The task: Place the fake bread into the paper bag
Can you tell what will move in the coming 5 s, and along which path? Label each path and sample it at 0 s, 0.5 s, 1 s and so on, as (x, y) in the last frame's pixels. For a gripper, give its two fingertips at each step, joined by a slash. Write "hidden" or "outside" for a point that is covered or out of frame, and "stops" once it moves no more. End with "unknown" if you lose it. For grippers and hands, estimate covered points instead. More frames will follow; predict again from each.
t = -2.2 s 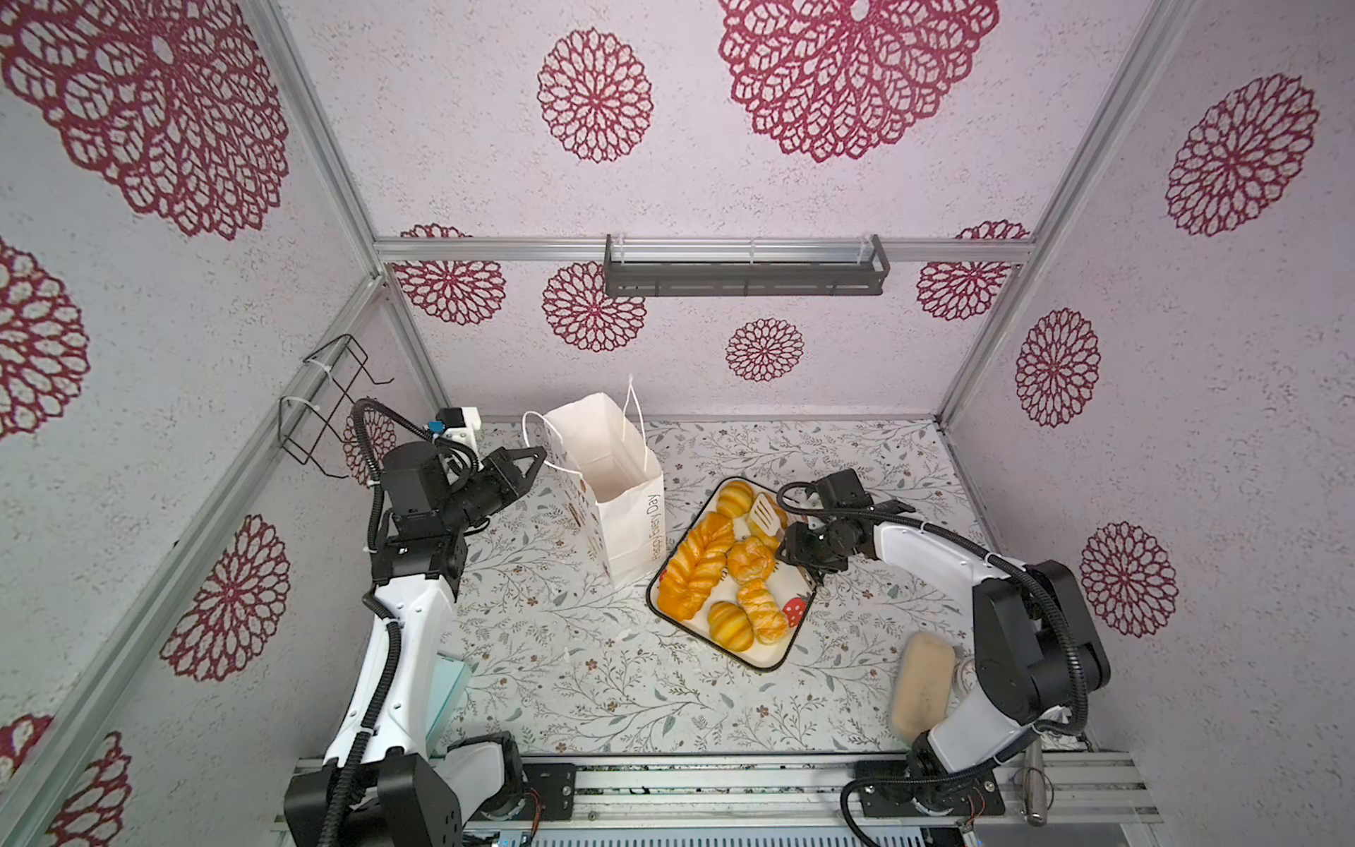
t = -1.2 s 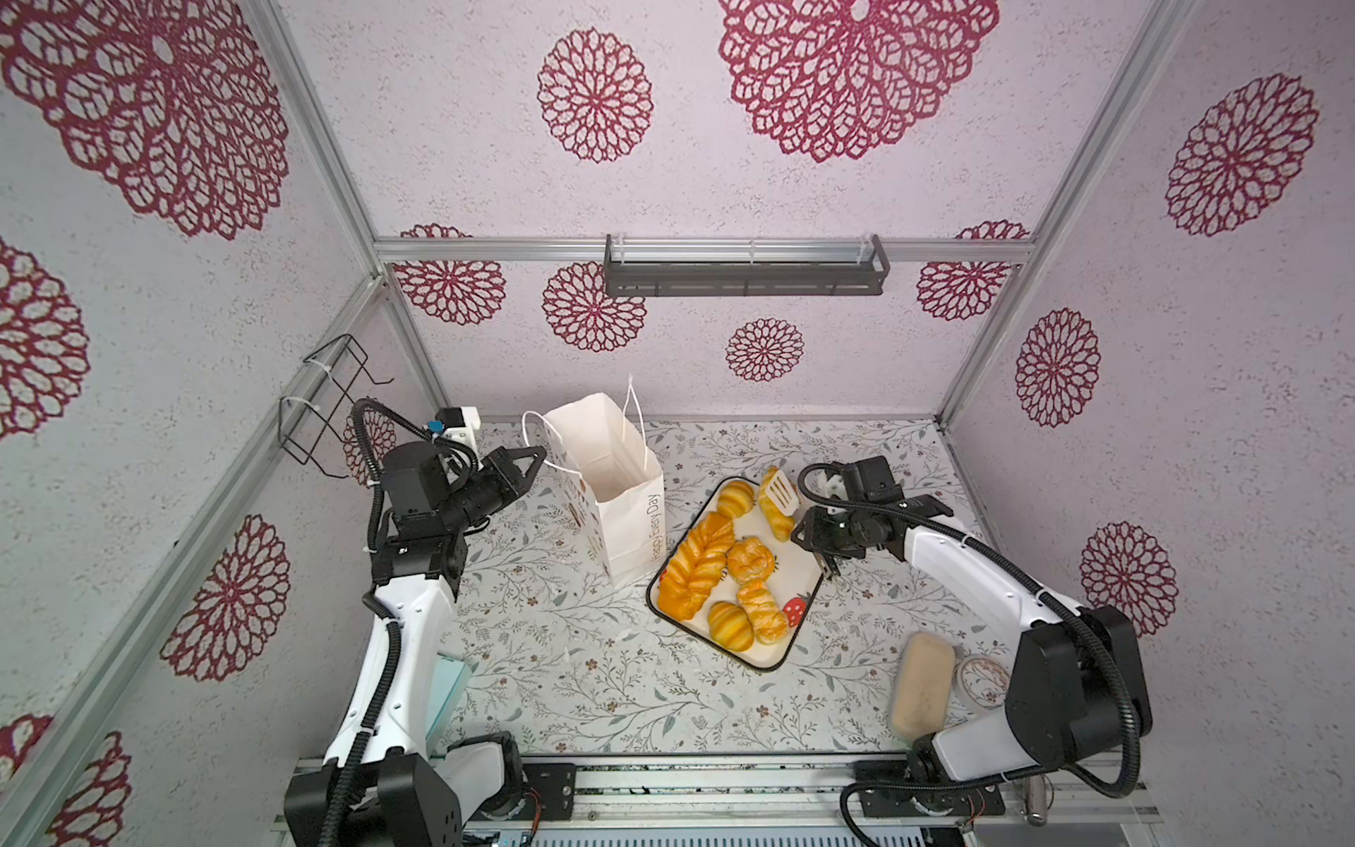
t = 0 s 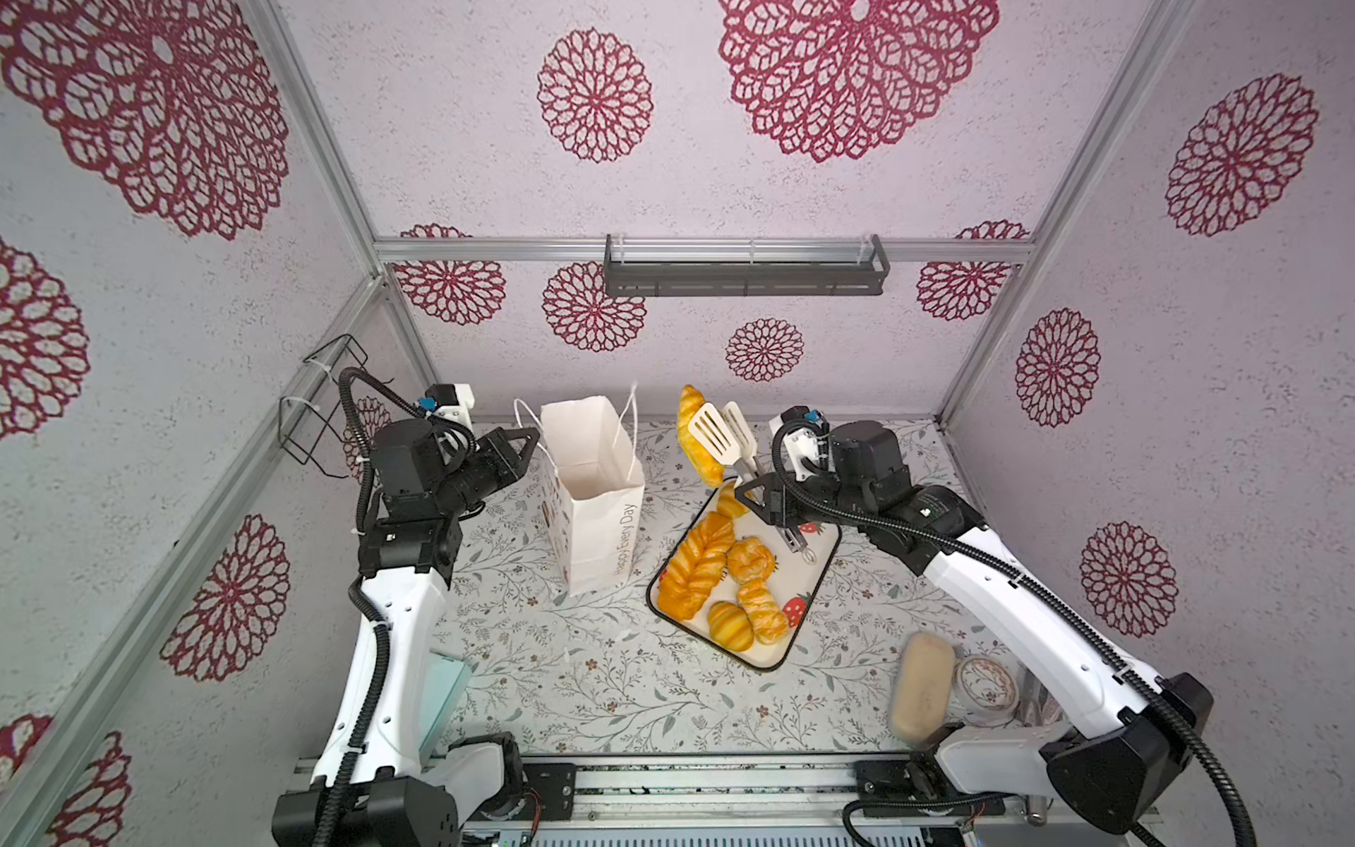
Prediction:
white paper bag: (589, 491) (574, 502) (574, 503) (567, 507) (567, 508) (569, 508) (571, 506) stops
oblong bread roll: (699, 436) (674, 426) (642, 427) (578, 436) (549, 454) (550, 461) (565, 480) (576, 495) stops
white slotted tongs: (752, 476) (728, 467) (700, 466) (647, 471) (616, 482) (613, 486) (615, 478) (623, 469) (637, 462) (651, 455) (687, 467)
robot's left gripper: (536, 433)/(537, 433) (539, 432)/(540, 431) (535, 440)/(536, 439) (527, 463)/(530, 462) (521, 469)/(523, 468) (516, 475)/(518, 474) (509, 476)/(512, 475) (514, 475)/(516, 474) (528, 473)/(530, 472) stops
robot's right gripper: (737, 493)/(753, 490) (713, 490)/(730, 485) (691, 486)/(708, 479) (632, 495)/(648, 484) (602, 504)/(619, 494) (603, 506)/(621, 496) (603, 504)/(629, 491) (607, 495)/(633, 481) (622, 485)/(649, 471) (635, 475)/(663, 462) (641, 475)/(668, 461)

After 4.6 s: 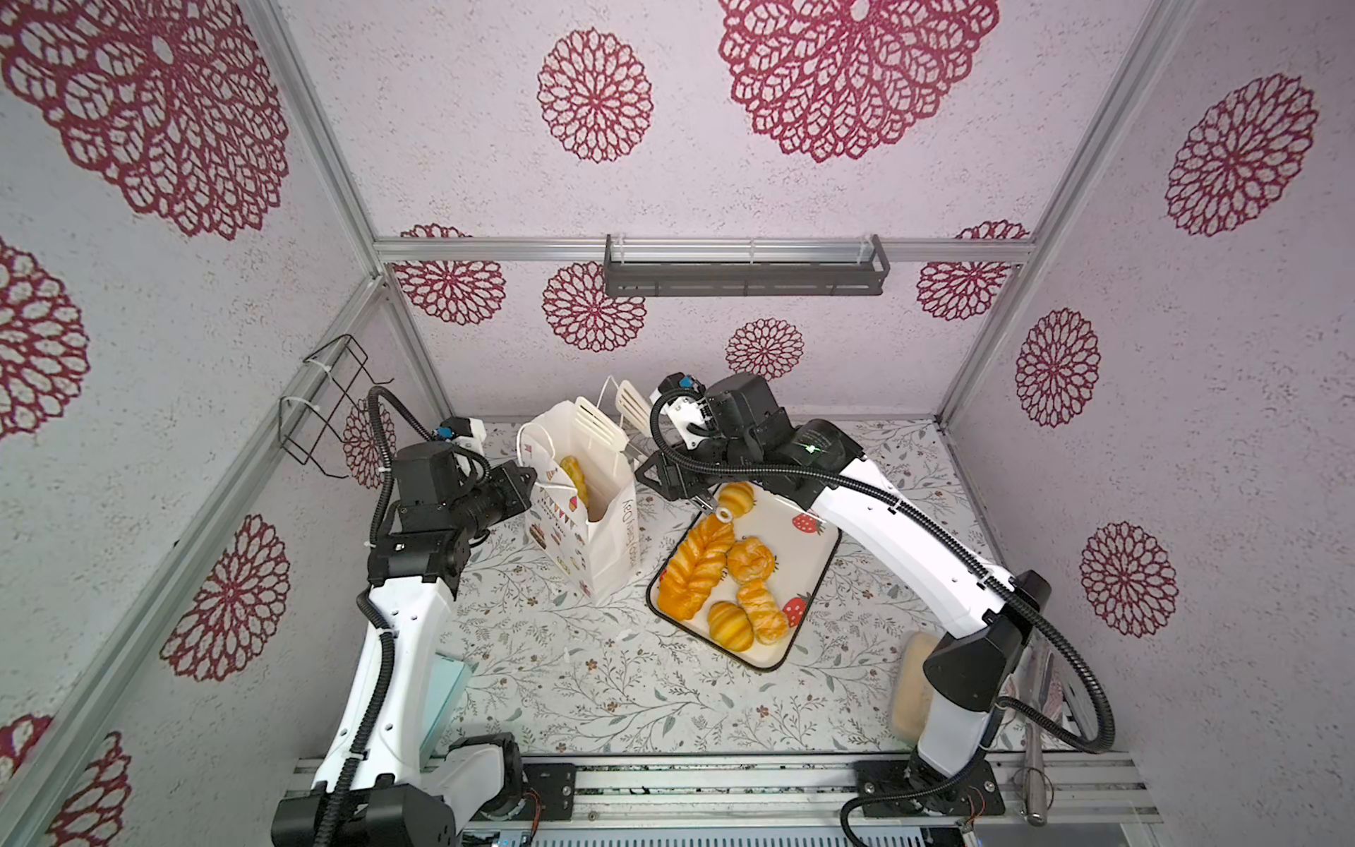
small ridged bun: (735, 500) (735, 500) (735, 500) (735, 500) (735, 500) (735, 498) (735, 498) (735, 498) (737, 495) (740, 482) (718, 455)
white slotted tongs: (654, 453) (698, 472) (742, 490) (762, 506) (764, 519) (760, 519) (760, 519) (760, 519) (766, 516) (773, 506) (759, 485)
robot's right gripper: (638, 475)/(665, 462) (654, 473)/(681, 458) (739, 486)/(770, 479) (754, 524)/(784, 521) (752, 528)/(780, 527) (747, 529)/(775, 529) (745, 529)/(772, 529) (751, 529)/(770, 529) (759, 529)/(773, 529) (767, 516)/(779, 516) (755, 495)/(768, 494)

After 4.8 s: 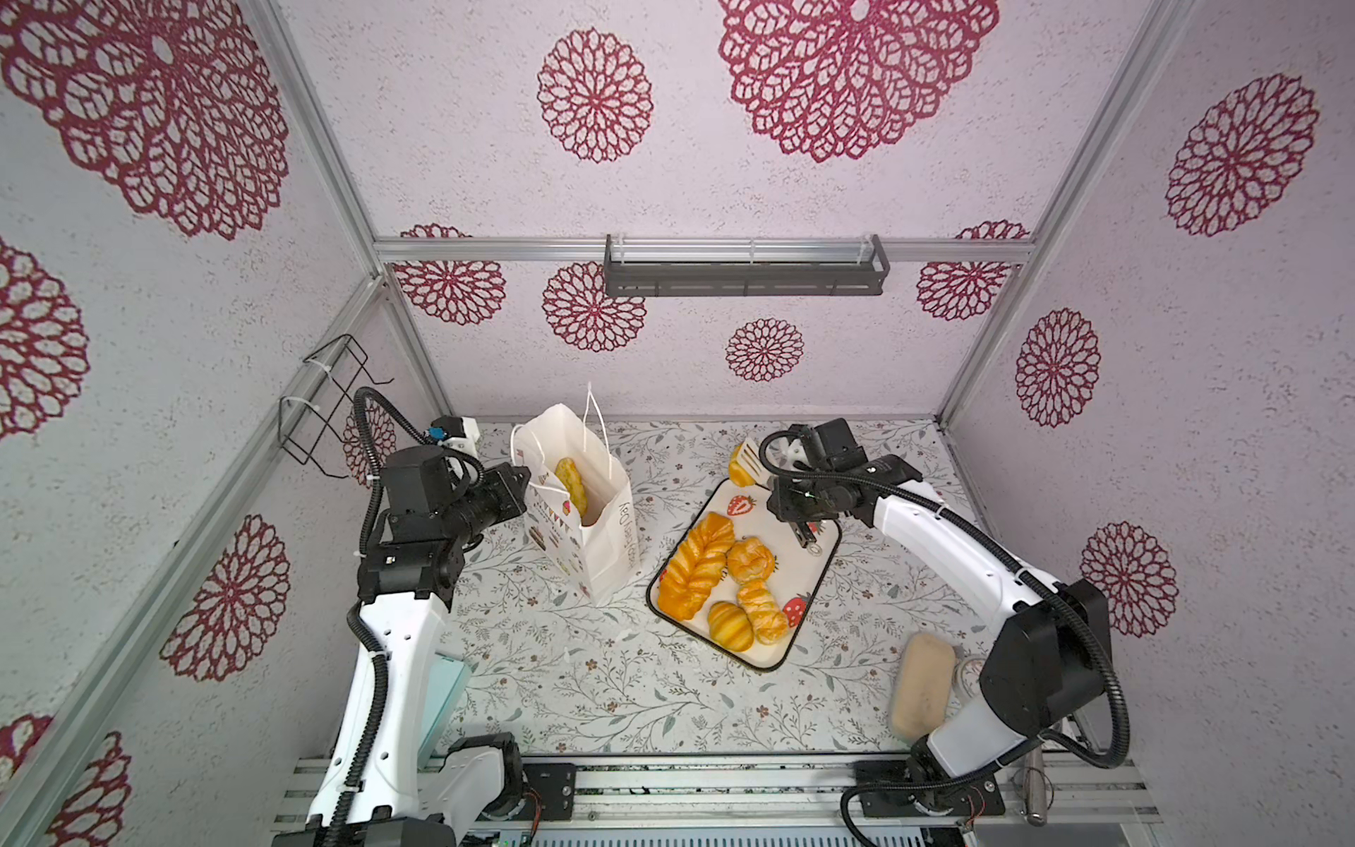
small ridged bun: (741, 466) (684, 438) (652, 432) (605, 443) (586, 455) (585, 465) (586, 478) hidden hidden hidden hidden
white slotted tongs: (777, 493) (733, 472) (705, 468) (677, 484) (660, 492) (655, 498) (651, 506) (650, 507) (681, 508) (733, 512) (779, 521)
robot's right gripper: (768, 506)/(780, 506) (724, 487)/(737, 484) (698, 487)/(711, 482) (664, 498)/(677, 490) (646, 511)/(658, 502) (644, 514)/(658, 503) (640, 527)/(656, 515) (636, 532)/(660, 514) (645, 524)/(670, 506) (692, 507)/(720, 490) (769, 540)/(796, 535)

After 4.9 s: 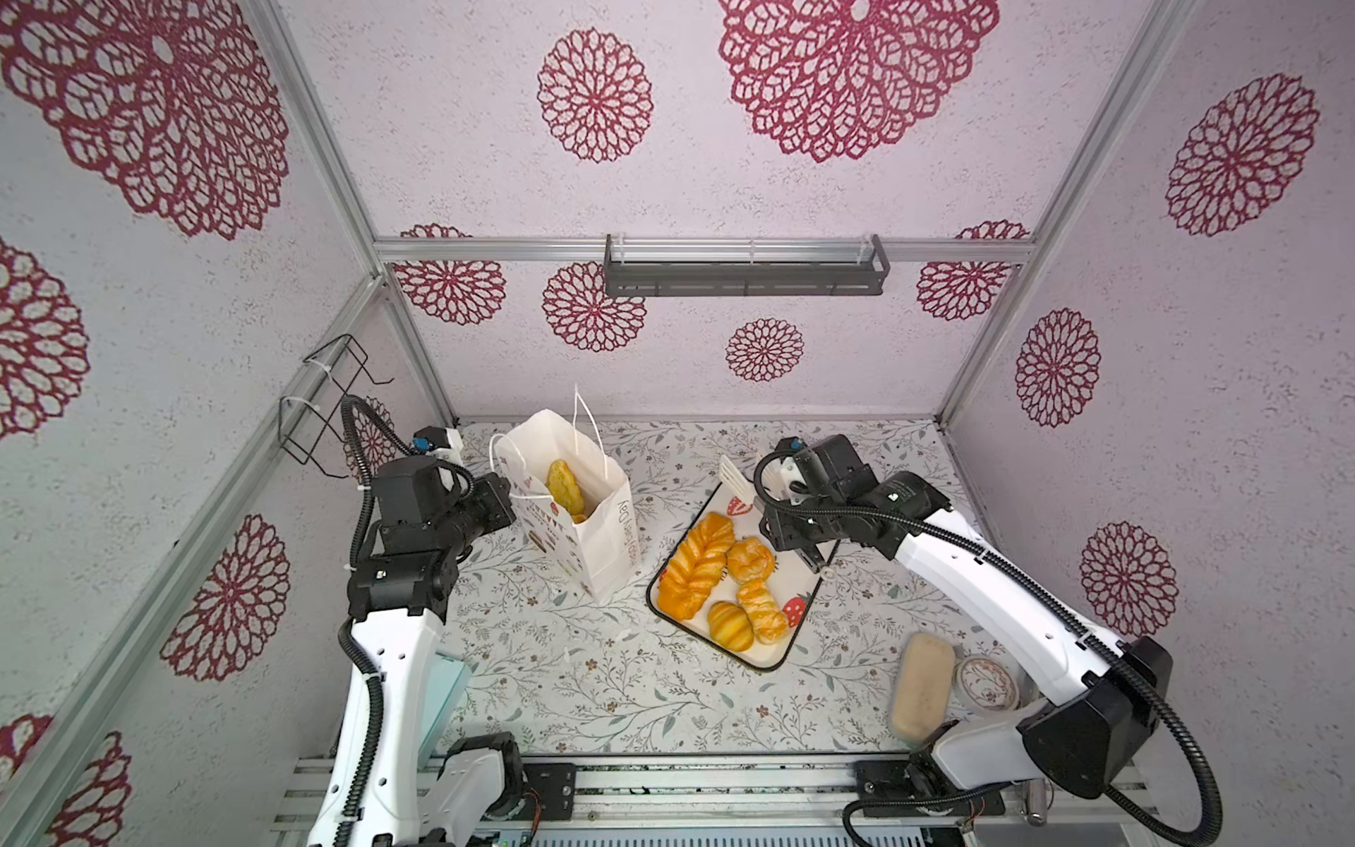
round knotted bun: (749, 559) (749, 559) (749, 559) (749, 559) (749, 559) (751, 558) (755, 542) (757, 512) (746, 470) (689, 447) (628, 449)
white slotted tongs: (775, 515) (793, 546) (805, 571) (803, 578) (801, 580) (800, 580) (804, 568) (809, 539) (806, 506) (764, 490) (711, 484)
robot's right gripper: (760, 529)/(788, 523) (790, 567)/(814, 568) (791, 589)/(814, 592) (788, 593)/(808, 596) (786, 594)/(802, 597) (789, 597)/(800, 599) (792, 581)/(802, 583) (794, 553)/(804, 555) (792, 518)/(802, 519) (744, 501)/(754, 499) (692, 499)/(702, 495)

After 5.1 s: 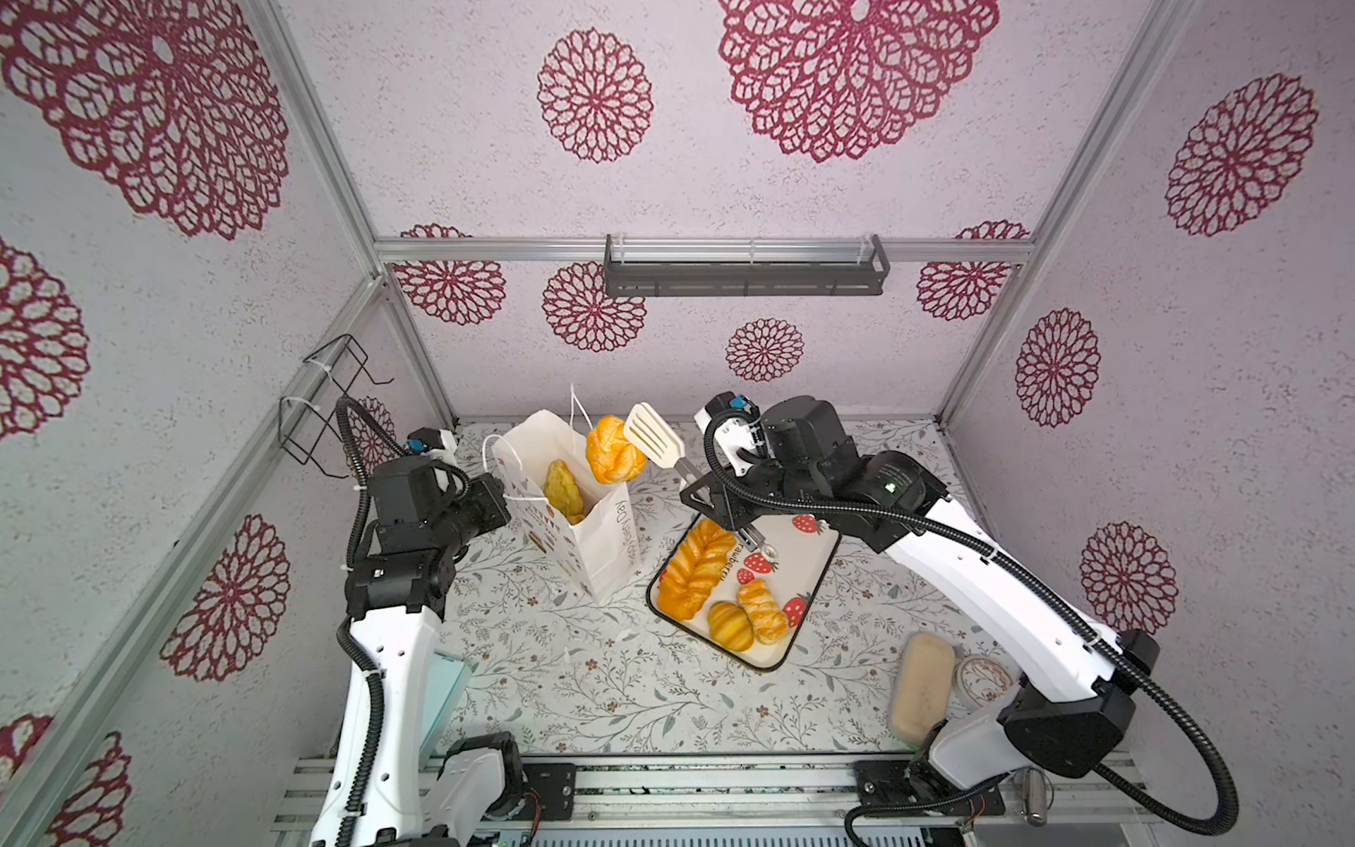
round knotted bun: (616, 449) (565, 449) (546, 436) (559, 430) (549, 440) (559, 502) stops
white slotted tongs: (701, 483) (652, 472) (627, 455) (627, 442) (617, 450) (616, 451) (634, 452) (672, 463) (725, 475) (749, 508) (758, 540)
robot's right gripper: (682, 498)/(691, 493) (636, 489)/(646, 484) (613, 469)/(623, 464) (617, 462)/(625, 459) (608, 469)/(619, 464) (602, 474)/(618, 467) (614, 470)/(630, 462) (654, 481)/(672, 472) (715, 490)/(734, 484) (734, 526)/(756, 524) (744, 553)/(768, 555)

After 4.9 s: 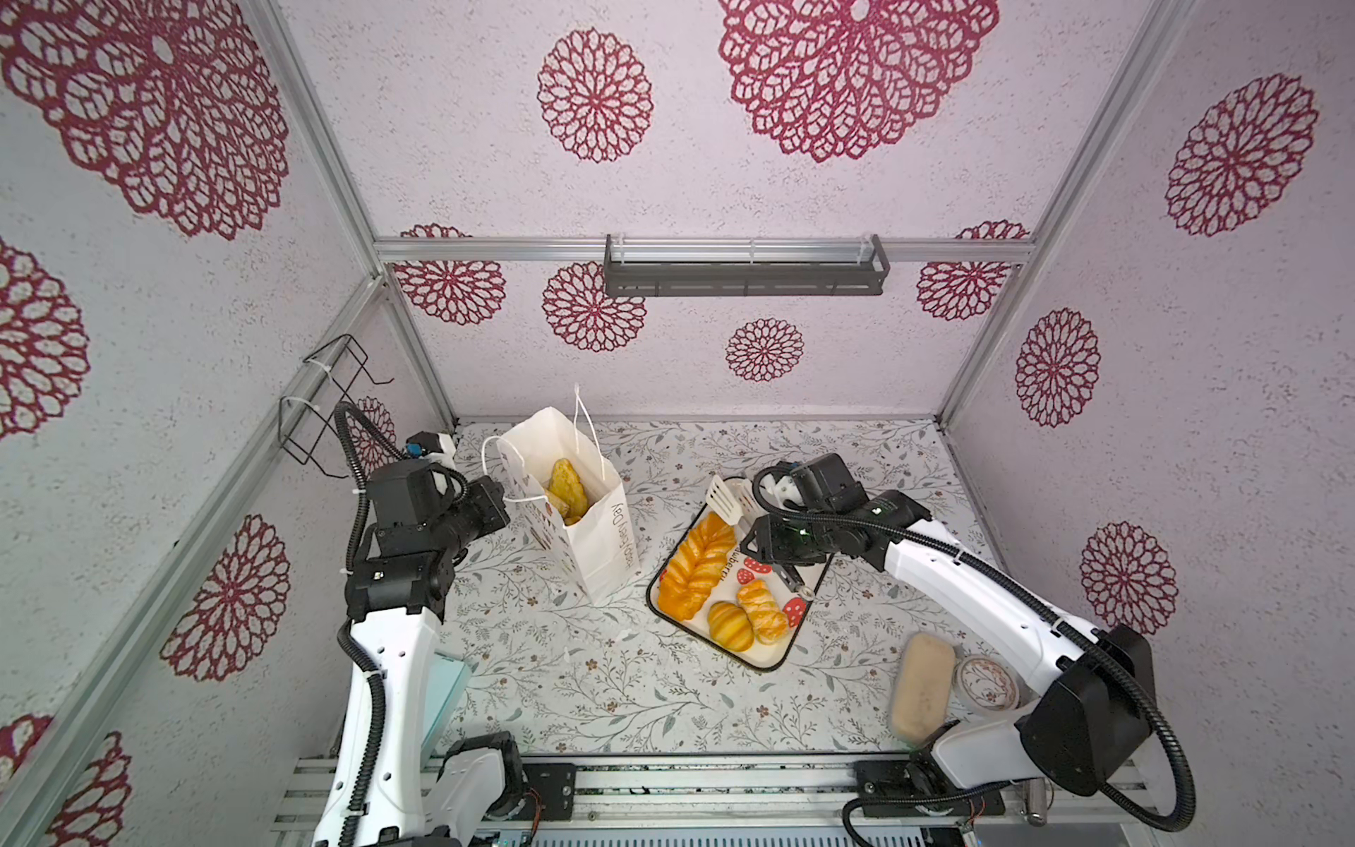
long braided loaf: (694, 565) (694, 565) (694, 565) (694, 565) (694, 565) (696, 564) (709, 540) (718, 498) (707, 447) (660, 426) (607, 415)
white slotted tongs: (758, 538) (756, 554) (756, 563) (752, 563) (750, 563) (753, 563) (771, 545) (786, 513) (785, 471) (749, 445) (699, 423)
robot's right gripper: (742, 548)/(766, 550) (743, 566)/(769, 570) (743, 572)/(769, 577) (740, 577)/(766, 583) (738, 577)/(760, 582) (744, 575)/(754, 578) (757, 556)/(766, 559) (774, 523)/(784, 524) (775, 479)/(784, 479) (733, 458)/(743, 454) (686, 438)/(696, 432)

